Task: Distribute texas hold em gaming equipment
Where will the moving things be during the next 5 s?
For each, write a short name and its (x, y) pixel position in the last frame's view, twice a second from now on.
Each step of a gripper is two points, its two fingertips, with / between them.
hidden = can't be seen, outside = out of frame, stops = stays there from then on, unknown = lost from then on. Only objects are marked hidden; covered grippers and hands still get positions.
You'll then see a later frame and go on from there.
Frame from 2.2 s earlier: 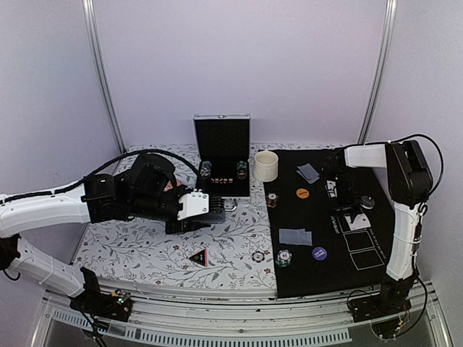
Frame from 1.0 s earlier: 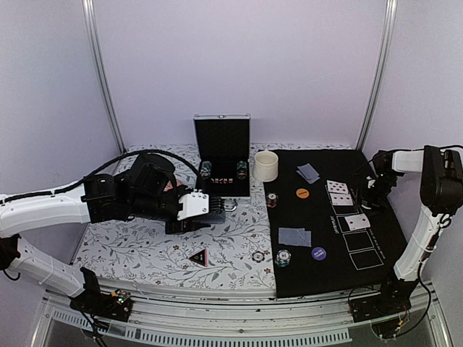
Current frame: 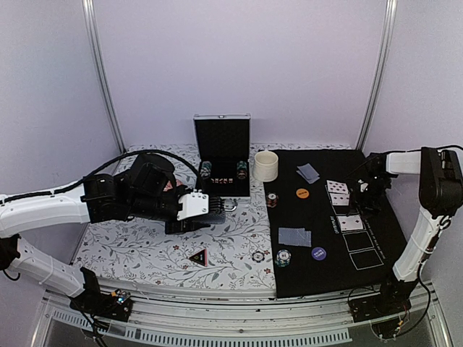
deck of blue-backed cards: (208, 216) (208, 217) (211, 223) (213, 223) (214, 223) (230, 214) (267, 195) (272, 205) (274, 206) stops
left gripper: (221, 206)/(211, 225) (222, 207)/(212, 226) (226, 211)/(214, 231) (227, 212)/(214, 232) (228, 209)/(215, 234) (230, 204)/(216, 241) (226, 220)/(213, 258) (226, 230)/(214, 261) (225, 230)/(213, 260) stops
right gripper: (356, 215)/(348, 213) (330, 189)/(323, 188) (242, 199)/(243, 195) (228, 215)/(226, 209) (227, 219)/(225, 213) (239, 210)/(239, 207) (276, 193)/(276, 190) (281, 202)/(281, 200) stops

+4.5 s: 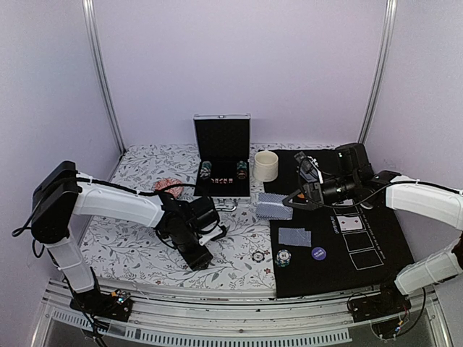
deck of blue-backed cards: (274, 207) (276, 207) (294, 191) (324, 169) (332, 168) (312, 182) (262, 214) (248, 217) (246, 216) (228, 217) (211, 218)
black and red triangular marker: hidden hidden hidden (283, 232) hidden (309, 269) stops
left gripper: (224, 231)/(211, 260) (225, 231)/(211, 260) (250, 212)/(232, 244) (322, 225)/(298, 253) (346, 249)/(318, 274) (327, 229)/(301, 259) (277, 197)/(261, 231) (271, 202)/(251, 230) (270, 202)/(248, 225) (251, 203)/(231, 227) (233, 204)/(213, 229)
right gripper: (283, 204)/(283, 201) (284, 203)/(284, 200) (303, 189)/(303, 186) (333, 170)/(333, 167) (341, 168)/(341, 165) (322, 181)/(322, 177) (273, 208)/(273, 201) (261, 208)/(261, 200) (264, 211)/(262, 202) (280, 225)/(270, 219) (295, 240)/(278, 237)

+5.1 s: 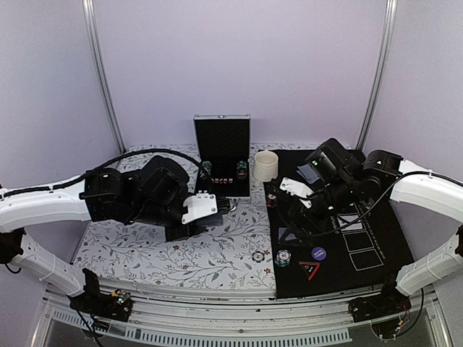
left gripper: (228, 205)/(208, 229) (221, 203)/(202, 226) (220, 204)/(201, 227) (219, 205)/(201, 227) (217, 204)/(200, 226) (217, 204)/(200, 227) (217, 204)/(200, 227) (220, 206)/(202, 228) (224, 207)/(204, 228) (226, 205)/(207, 225) (228, 204)/(209, 223)
right gripper: (300, 244)/(280, 241) (315, 282)/(307, 272) (313, 280)/(305, 269) (312, 278)/(304, 267) (309, 276)/(302, 266) (309, 275)/(302, 265) (308, 275)/(301, 265) (287, 222)/(283, 215) (263, 179)/(262, 174) (246, 194)/(245, 187) (229, 208)/(228, 199)

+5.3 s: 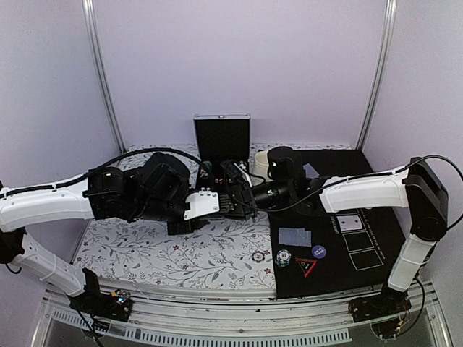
left gripper: (229, 203)/(211, 222) (228, 203)/(211, 232) (228, 202)/(212, 230) (228, 202)/(211, 228) (228, 201)/(210, 226) (228, 200)/(210, 225) (227, 200)/(209, 225) (227, 200)/(209, 226) (215, 192)/(209, 230) (218, 194)/(210, 232) (221, 197)/(211, 233)

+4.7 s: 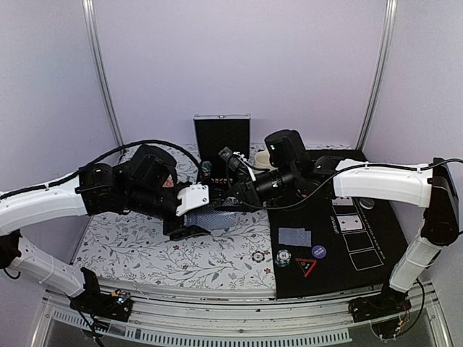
single blue-backed playing card: hidden hidden hidden (218, 210) (226, 204) (249, 186) (272, 168) (305, 169) (342, 214) (355, 245) (358, 243)
right gripper: (215, 209)/(213, 204) (217, 208)/(216, 203) (217, 207)/(216, 202) (220, 206)/(219, 201) (230, 199)/(229, 195) (255, 183)/(254, 179) (279, 167)/(279, 164) (312, 168)/(312, 165) (348, 211)/(347, 208) (361, 241)/(359, 239) (365, 241)/(363, 238)

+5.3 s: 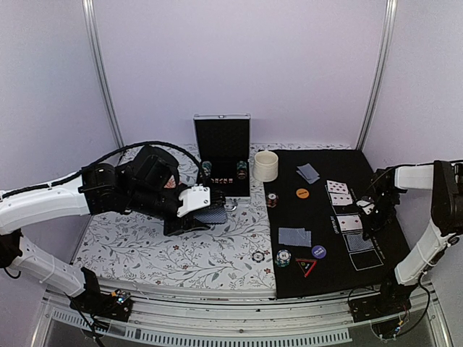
right gripper: (365, 239)/(363, 236) (350, 225)/(349, 218) (283, 172)/(296, 152) (241, 197)/(244, 186) (219, 208)/(217, 202) (218, 206)/(216, 201) (229, 202)/(228, 196) (227, 208)/(227, 196) (221, 216)/(219, 202) (222, 213)/(219, 201) (224, 211)/(220, 201)

